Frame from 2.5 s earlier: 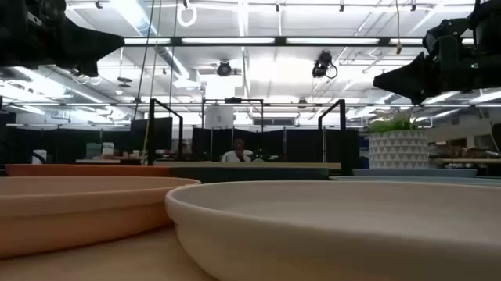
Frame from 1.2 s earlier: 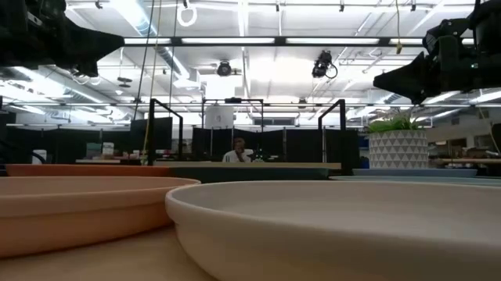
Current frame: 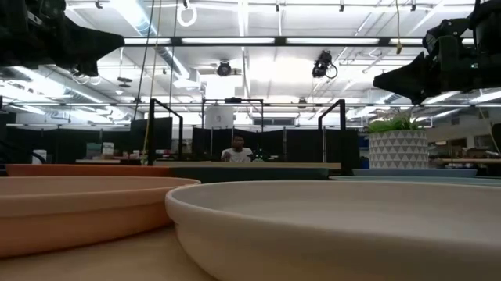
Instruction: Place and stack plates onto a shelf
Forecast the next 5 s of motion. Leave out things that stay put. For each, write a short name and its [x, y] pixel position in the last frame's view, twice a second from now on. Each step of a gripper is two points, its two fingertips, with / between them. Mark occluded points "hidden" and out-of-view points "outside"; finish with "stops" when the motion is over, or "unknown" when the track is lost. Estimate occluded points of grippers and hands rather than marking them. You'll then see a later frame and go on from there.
blue plate: [414, 178] [414, 178] [414, 178] [414, 178] [414, 178] [414, 178] [415, 178] [417, 164] [391, 153] [345, 150] [300, 147]
robot's left gripper: [123, 40]/[123, 40] [122, 29]/[122, 29] [118, 10]/[118, 10] outside [118, 9]/[118, 9] [127, 35]/[127, 35] [128, 27]/[128, 27] [128, 32]/[128, 32] stops
robot's right gripper: [374, 80]/[373, 83] [374, 74]/[373, 75] [376, 54]/[375, 58] [359, 85]/[358, 86] [369, 135]/[367, 135] [429, 174]/[423, 170] [445, 185]/[440, 180] [445, 171]/[445, 171] [389, 85]/[388, 86] [299, 100]/[298, 100] [304, 145]/[304, 144]

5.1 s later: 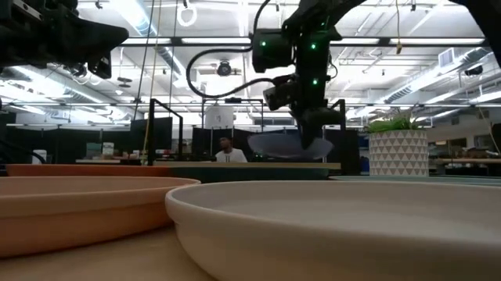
dark green plate: [249, 179] [249, 179] [249, 179] [249, 179] [249, 179] [252, 177] [244, 142] [232, 100] [248, 84] [271, 75] [270, 91]
robot's left gripper: [128, 36]/[128, 36] [128, 37]/[128, 37] [128, 38]/[128, 38] [128, 38]/[128, 38] [128, 38]/[128, 38] [128, 38]/[128, 38] [128, 39]/[128, 39] [128, 41]/[128, 41] [128, 41]/[128, 41] [134, 48]/[134, 48] [135, 50]/[135, 50]
robot's right gripper: [306, 148]/[306, 148] [315, 146]/[312, 143] [305, 120]/[292, 120] [314, 146]/[293, 142] [316, 188]/[296, 177] [308, 189]/[302, 185] [304, 176]/[302, 176] [282, 97]/[280, 97] [279, 52]/[278, 52] [285, 75]/[284, 75] [278, 94]/[278, 93]

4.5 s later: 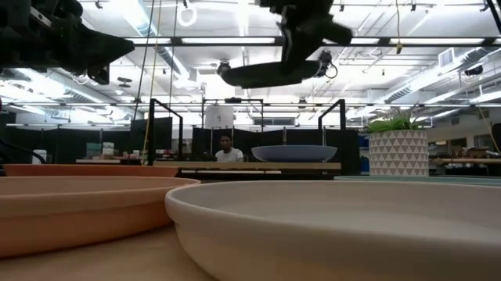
dark green plate: [271, 75] [270, 91] [270, 108] [279, 130] [290, 134] [293, 138] [292, 139] [293, 141] [294, 144] stops
robot's right gripper: [285, 75]/[284, 75] [278, 94]/[278, 93] [275, 106]/[275, 105] [286, 131]/[285, 131] [294, 136]/[294, 136] [295, 139]/[294, 139] [295, 141]/[295, 141] [300, 143]/[299, 143] [300, 144]/[300, 143] [302, 143]/[301, 141] [300, 135]/[299, 132]

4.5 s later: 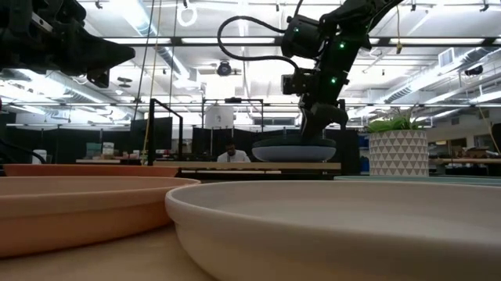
peach plate: [67, 212] [67, 212] [67, 212] [67, 212] [67, 212] [67, 212] [67, 212] [67, 212] [67, 212] [70, 203] [75, 188]
cream plate: [364, 232] [364, 232] [364, 232] [364, 232] [364, 232] [364, 232] [364, 232] [364, 232] [364, 232] [369, 232] [378, 232]
robot's left gripper: [134, 53]/[134, 53] [134, 53]/[134, 53] [134, 53]/[134, 53] [134, 26]/[134, 26] outside [187, 2]/[187, 2] [204, 49]/[204, 46] [217, 105]/[216, 96] [183, 161]/[175, 157] [167, 200]/[155, 200] [155, 199]/[154, 199]
robot's right gripper: [302, 143]/[301, 141] [300, 135]/[299, 132] [298, 130]/[294, 128] [288, 124]/[286, 122] [301, 86]/[300, 84] [317, 93]/[315, 91] [334, 105]/[332, 102] [336, 108]/[333, 105] [338, 111]/[334, 108] stops

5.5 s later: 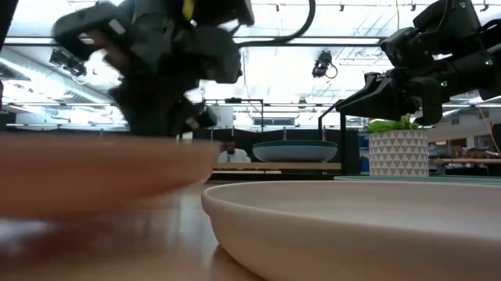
peach plate: [80, 173] [118, 155] [157, 138] [190, 127] [200, 137] [203, 142] [218, 124] [217, 135] [216, 142] [209, 144] [201, 146]
robot's left gripper: [159, 168]/[158, 168] [189, 118]/[189, 117] [207, 126]/[207, 126] [205, 134]/[205, 134] [210, 137]/[210, 137] [209, 138]/[208, 138] [214, 122]/[214, 121] [206, 135]/[206, 135] stops

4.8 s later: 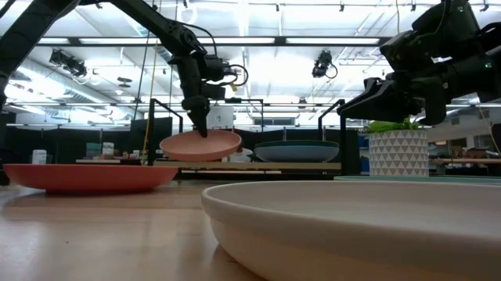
peach plate: [200, 146] [203, 147] [205, 148] [207, 148] [207, 156] stops
cream plate: [387, 232] [387, 232] [387, 232] [387, 232] [387, 232] [387, 232] [387, 232] [387, 232] [387, 232] [387, 232] [376, 231]
robot's left gripper: [205, 137]/[205, 137] [211, 141]/[210, 141] [214, 142]/[214, 142] [214, 142]/[214, 142] [216, 141]/[215, 143] [228, 140]/[225, 141] [251, 133]/[251, 131] [279, 130]/[285, 125] [309, 149]/[322, 140] [312, 176]/[325, 169] [297, 198]/[305, 196]
robot's right gripper: [340, 114]/[336, 112] [340, 114]/[336, 112] [341, 115]/[337, 113] [341, 116]/[337, 114] [341, 116]/[337, 114] [341, 116]/[337, 114] [341, 116]/[337, 114] [342, 127]/[342, 123] [340, 115]/[341, 111] stops

